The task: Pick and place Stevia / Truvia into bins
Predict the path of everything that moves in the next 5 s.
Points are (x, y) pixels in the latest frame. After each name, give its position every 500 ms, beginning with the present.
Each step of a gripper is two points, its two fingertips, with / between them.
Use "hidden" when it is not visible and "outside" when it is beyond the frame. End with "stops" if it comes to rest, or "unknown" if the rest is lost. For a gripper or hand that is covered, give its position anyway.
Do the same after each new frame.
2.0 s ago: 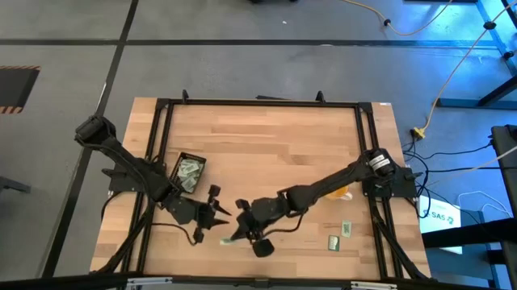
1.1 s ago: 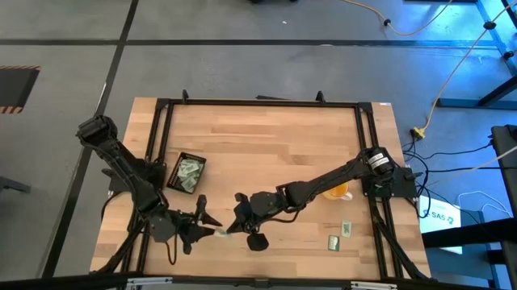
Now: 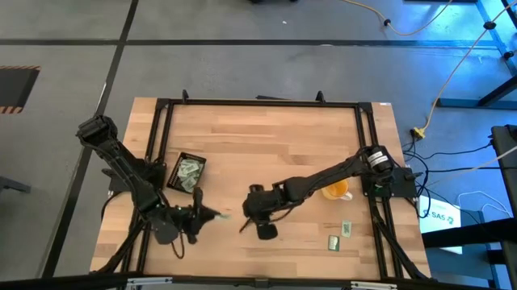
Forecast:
light green sweetener packet: (222, 217) (216, 184) (198, 170) (191, 166) stops
green-edged sweetener packet: (334, 242) (334, 242) (334, 242) (334, 242) (334, 242) (334, 242) hidden hidden hidden hidden (267, 262)
robot's left gripper: (221, 216)/(221, 217) (213, 183)/(213, 183) (193, 164)/(193, 164) (185, 167)/(186, 168) (191, 169)/(193, 174) (227, 192)/(228, 197) (233, 196)/(234, 201) (234, 196)/(234, 201) (234, 198)/(234, 202) (234, 198)/(234, 203) (243, 215)/(242, 221)
robot's right gripper: (249, 223)/(247, 218) (260, 224)/(259, 218) (259, 224)/(259, 218) (259, 224)/(259, 218) (269, 226)/(269, 220) (301, 247)/(302, 241) (328, 248)/(332, 244) (333, 251)/(337, 247) (335, 250)/(337, 248) (327, 250)/(329, 249) (283, 260)/(283, 257)

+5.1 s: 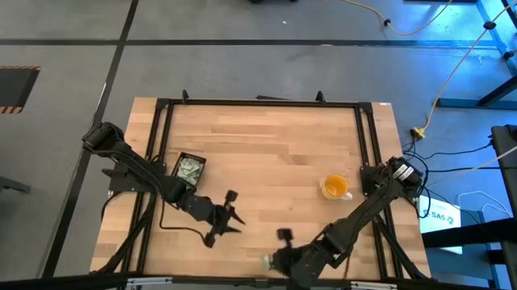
green-edged sweetener packet: (267, 262) (247, 264) (241, 253) (241, 252) (242, 251) (242, 250) (243, 242) (229, 184) (194, 164) hidden hidden
robot's left gripper: (245, 223)/(242, 230) (245, 238)/(240, 246) (242, 243)/(237, 250) (240, 246)/(235, 253) (239, 248)/(237, 251) (238, 250)/(238, 250) (239, 244)/(239, 244) (231, 187)/(231, 187) (203, 167)/(203, 167) (190, 161)/(190, 161) (186, 164)/(187, 164)
robot's right gripper: (273, 268)/(272, 266) (253, 276)/(252, 274) (246, 262)/(245, 259) (246, 260)/(245, 257) (245, 258)/(245, 256) (247, 258)/(246, 255) (259, 252)/(257, 244) (276, 231)/(278, 222) stops

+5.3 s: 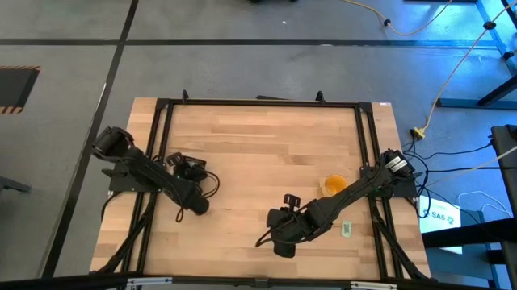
light green sweetener packet: (346, 229) hidden hidden hidden hidden hidden hidden (275, 251) (264, 248) (255, 244) (253, 237)
robot's left gripper: (188, 163)/(189, 166) (211, 181)/(213, 184) (244, 203)/(244, 206) (244, 203)/(244, 206) (244, 203)/(244, 206) (244, 203)/(244, 206) (244, 203)/(244, 206) (252, 216)/(250, 220) (256, 236)/(251, 244) stops
robot's right gripper: (275, 230)/(277, 221) (302, 228)/(306, 220) (334, 235)/(341, 231) (338, 238)/(345, 235) (340, 236)/(347, 233) (342, 234)/(346, 233) (338, 235)/(339, 234) (296, 245)/(297, 244) (268, 262)/(267, 260) (260, 253)/(259, 251) (259, 250)/(259, 248)

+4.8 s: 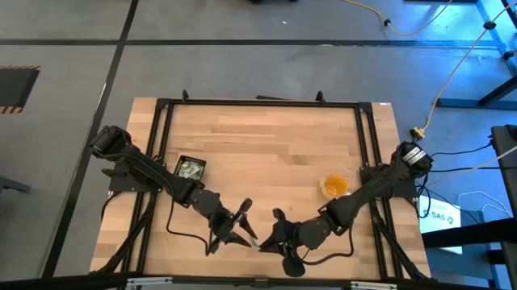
light green sweetener packet: (254, 243) (251, 229) (248, 214) (246, 205) hidden (191, 167) (191, 167) (192, 168) (192, 168) hidden hidden
robot's left gripper: (257, 239)/(252, 246) (255, 242)/(253, 245) (254, 241)/(253, 242) (234, 182)/(234, 182) (196, 167)/(196, 167) (188, 174)/(188, 174) (186, 176)/(187, 178) (186, 178)/(187, 183) (197, 166)/(199, 171) (208, 167)/(210, 172) (223, 161)/(223, 166)
robot's right gripper: (260, 252)/(259, 250) (259, 250)/(259, 248) (264, 249)/(263, 243) (284, 235)/(285, 227) (284, 235)/(285, 227) (282, 232)/(284, 224) (282, 232)/(284, 224) (279, 234)/(280, 226) (283, 218)/(283, 209) (294, 202)/(294, 194) (306, 183)/(306, 176)

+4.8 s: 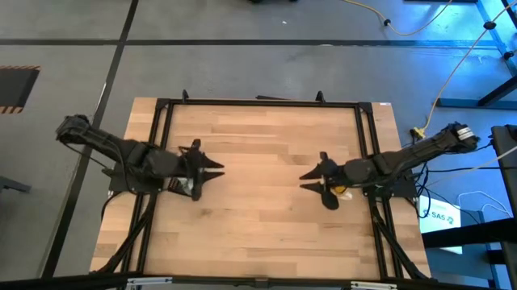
robot's left gripper: (224, 168)/(225, 174) (213, 158)/(213, 163) (200, 147)/(201, 152) (200, 143)/(201, 147) stops
robot's right gripper: (300, 188)/(299, 181) (314, 182)/(313, 175) (322, 178)/(321, 171) (324, 171)/(323, 164) (325, 163)/(325, 156) (326, 151)/(327, 145) stops

